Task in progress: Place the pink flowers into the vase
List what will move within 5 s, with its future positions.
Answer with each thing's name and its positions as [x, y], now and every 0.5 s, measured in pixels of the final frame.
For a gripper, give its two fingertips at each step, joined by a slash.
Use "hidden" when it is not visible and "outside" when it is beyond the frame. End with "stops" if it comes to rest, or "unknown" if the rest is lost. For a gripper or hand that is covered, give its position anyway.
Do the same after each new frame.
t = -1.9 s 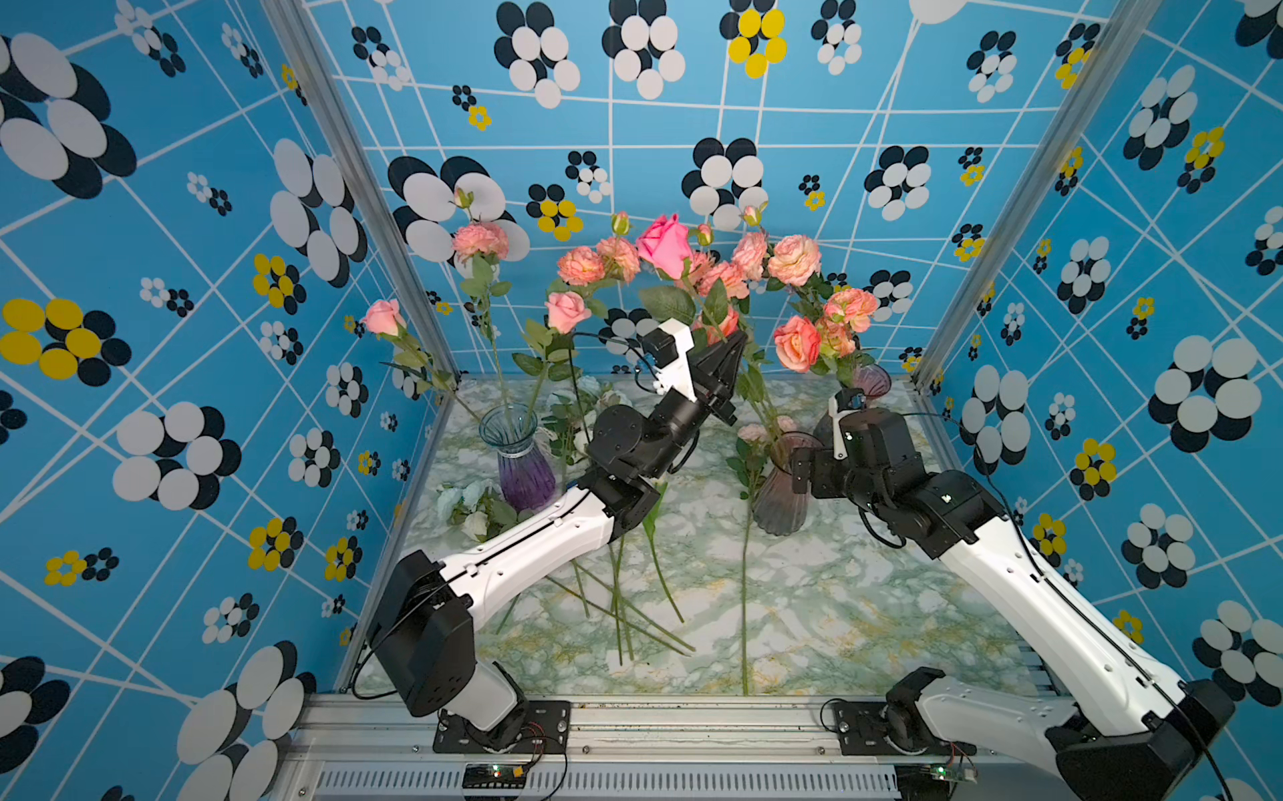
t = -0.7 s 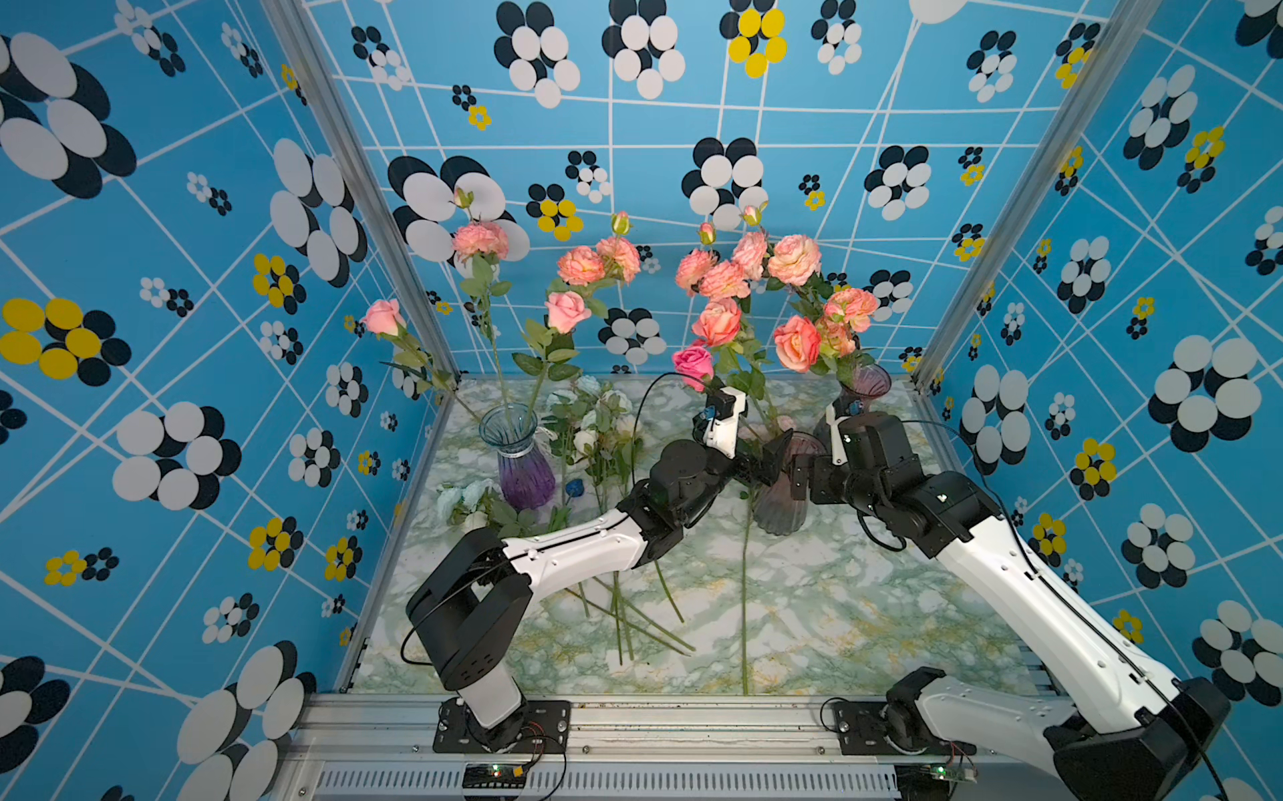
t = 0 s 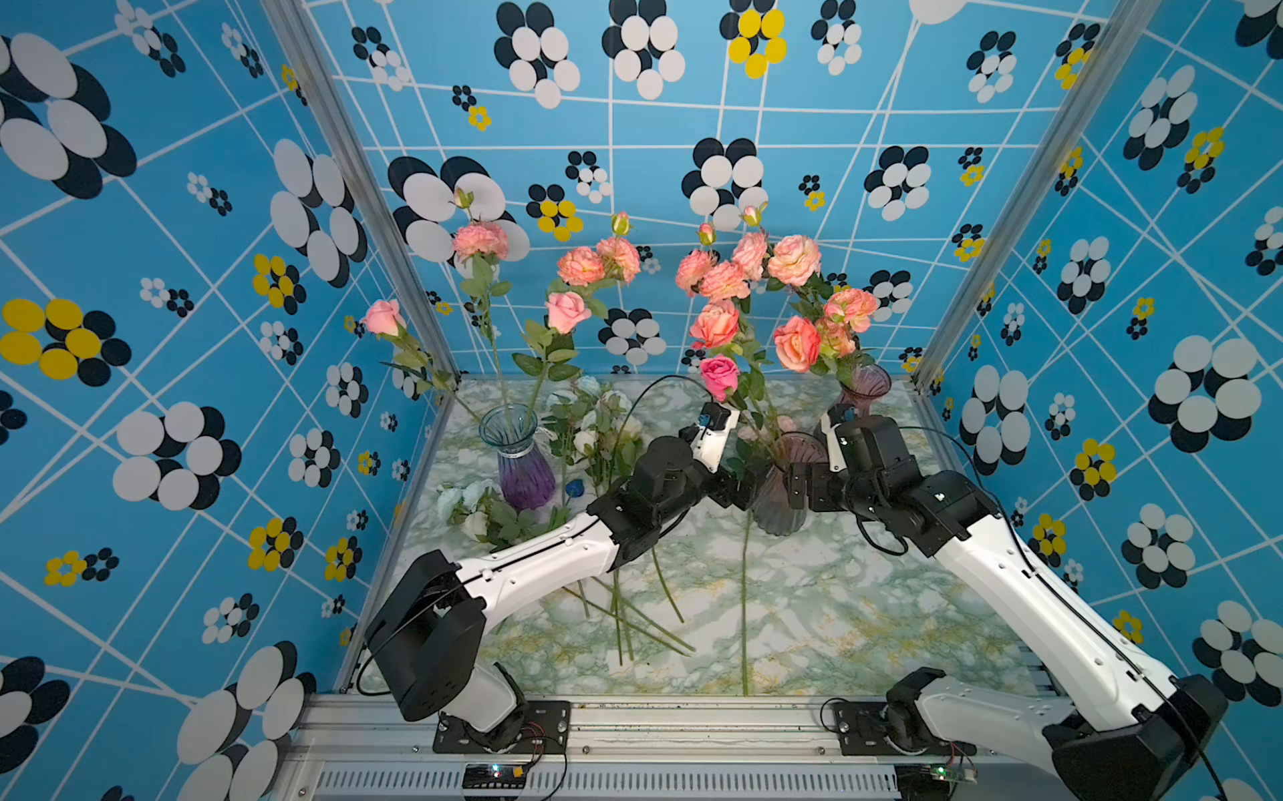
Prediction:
pale pink peony spray: [748, 509] [748, 509] [748, 509] [748, 509] [743, 503] [723, 472] [703, 455] [692, 434] [683, 410] [668, 376] [648, 336]
robot's left gripper: [726, 432]/[772, 462] [691, 439]/[735, 468] [645, 439]/[688, 451] [638, 441]/[681, 448] [642, 449]/[682, 451] [680, 472]/[702, 462] [698, 460]/[709, 454] [707, 459]/[710, 458] [703, 448]/[705, 448] [687, 436]/[689, 436] [670, 426]/[672, 427]
robot's right gripper: [785, 479]/[841, 477] [772, 504]/[826, 501] [751, 564]/[791, 566] [734, 568]/[753, 570] [741, 553]/[743, 553] [725, 515]/[727, 514] [708, 520]/[710, 519] [705, 514]/[707, 513] [696, 508]/[709, 503] [736, 525]/[772, 508] [768, 513]/[818, 497]

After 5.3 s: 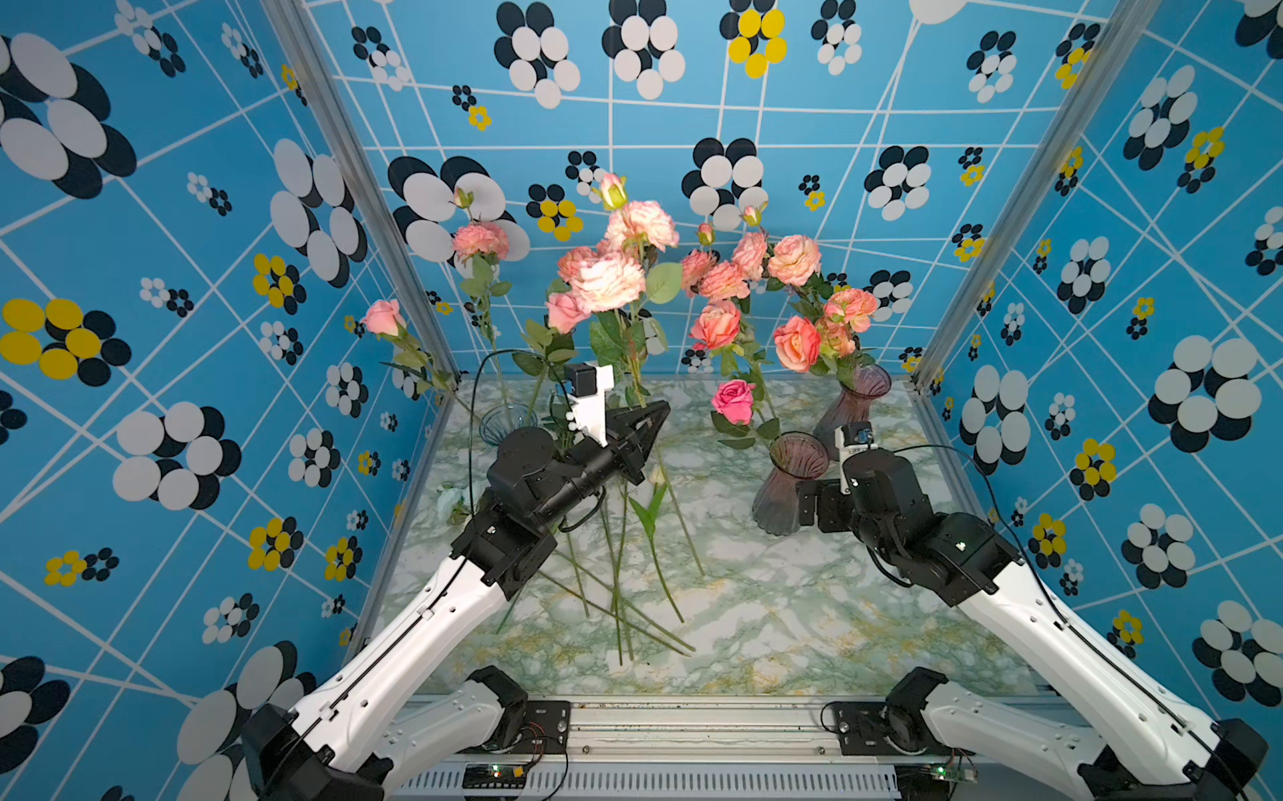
hot pink rose: [746, 427] [746, 427] [746, 427] [751, 432] [757, 446] [762, 462] [755, 469] [763, 470] [771, 474] [775, 472] [780, 470]
pale pink peony spray: [635, 312] [660, 232] [746, 244] [784, 279] [804, 333] [818, 385] [816, 399] [818, 406] [826, 412] [822, 415] [816, 427]
coral rose spray: [724, 320] [724, 320] [724, 320] [724, 320] [715, 330] [703, 344] [687, 362] [688, 365] [703, 358] stops
robot's left gripper: [667, 405]/[669, 406] [727, 356]/[730, 359] [784, 347]/[786, 350] [796, 356]/[799, 359] [785, 352]/[810, 373] [775, 354]/[825, 399] [784, 358]/[833, 408] [799, 355]/[848, 409] [811, 362]/[858, 416] [798, 371]/[844, 429] [747, 363]/[792, 425]
robot's right gripper: [799, 486]/[858, 481] [838, 461]/[898, 475] [842, 462]/[899, 480] [846, 462]/[901, 482] [841, 462]/[894, 481] [837, 463]/[890, 483] [830, 464]/[881, 485] [826, 439]/[875, 459] [805, 424]/[852, 444] [802, 436]/[849, 456] [802, 437]/[850, 456]

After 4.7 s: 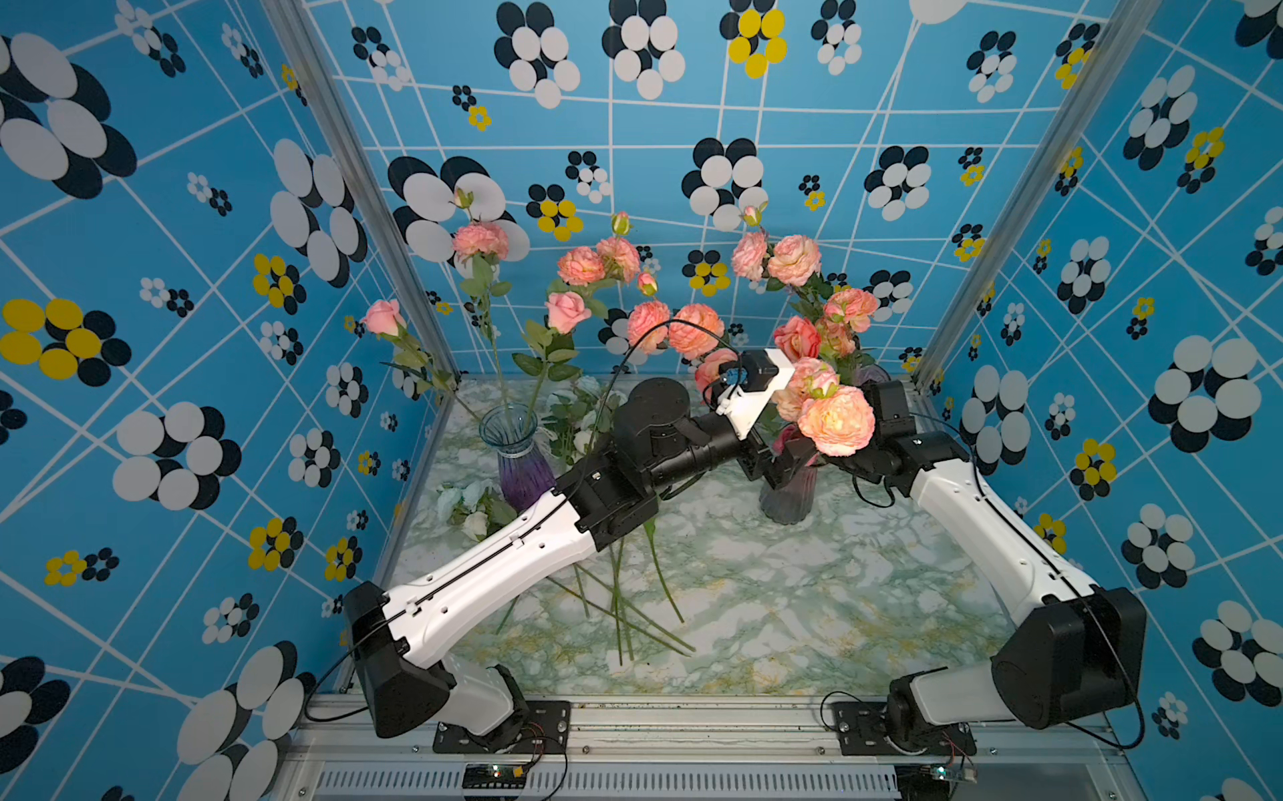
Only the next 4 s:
pale pink peony spray: [820, 417] [813, 434] [808, 449] stops
robot's left gripper: [789, 372]/[833, 433] [713, 352]/[761, 414] [612, 362]/[668, 412] [483, 433]/[546, 439] [433, 505]/[493, 489] [457, 536]/[508, 516] [480, 500]/[530, 488] [500, 490]/[550, 485] [500, 489]/[550, 484]
robot's right gripper: [802, 438]/[848, 457] [804, 436]/[852, 454] [823, 422]/[874, 441] [881, 460]/[942, 482] [892, 501]/[951, 521] [883, 513]/[940, 531] [873, 497]/[929, 512] [850, 488]/[905, 497] [854, 484]/[906, 495]

